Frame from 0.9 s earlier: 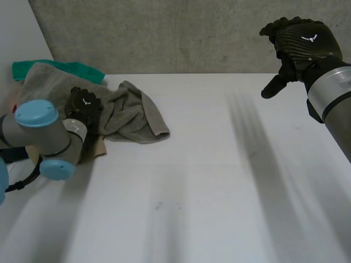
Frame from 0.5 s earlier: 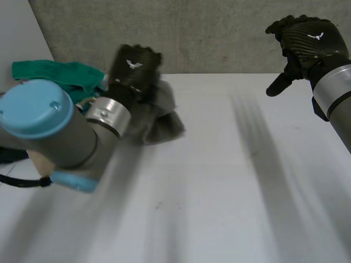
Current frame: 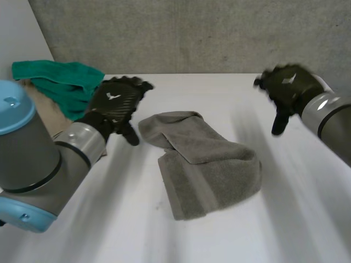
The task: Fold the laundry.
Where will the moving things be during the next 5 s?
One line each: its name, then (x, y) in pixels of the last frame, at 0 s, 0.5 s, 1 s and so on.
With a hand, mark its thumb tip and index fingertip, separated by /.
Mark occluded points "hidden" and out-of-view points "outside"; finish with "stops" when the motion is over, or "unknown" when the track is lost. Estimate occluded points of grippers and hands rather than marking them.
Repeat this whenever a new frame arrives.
gray towel: (203, 163) (203, 163) (201, 171) (193, 166) (181, 153) (169, 144) (193, 125) (201, 91) (204, 110) (208, 134) (206, 133)
left black robot hand: (135, 142)/(152, 87) (165, 179)/(176, 150) (161, 135)/(167, 118) (142, 81)/(147, 71) (114, 22)/(121, 14) outside (118, 53)/(121, 41) (116, 63)/(121, 50) (118, 95)/(124, 82) (118, 112)/(123, 99) (112, 112)/(117, 99)
right black robot hand: (276, 133)/(256, 84) (254, 174)/(232, 146) (240, 211)/(220, 179) (235, 212)/(216, 177) (236, 189)/(217, 150) (228, 167)/(222, 139) (273, 94)/(273, 77) (291, 81)/(289, 68) (275, 144)/(268, 116) (272, 174)/(264, 146) (279, 172)/(275, 158)

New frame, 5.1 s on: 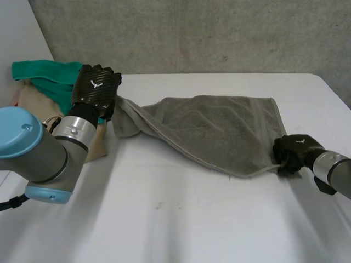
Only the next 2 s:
gray towel: (206, 133) (206, 134) (217, 166) (215, 150) (215, 146)
left black robot hand: (111, 112)/(116, 99) (105, 131)/(112, 116) (109, 180)/(118, 167) (129, 132)/(141, 101) (130, 131)/(142, 82)
right black robot hand: (281, 172)/(277, 161) (291, 169)/(286, 158) (341, 189)/(333, 180) (304, 138)/(290, 112) (313, 165)/(298, 131)

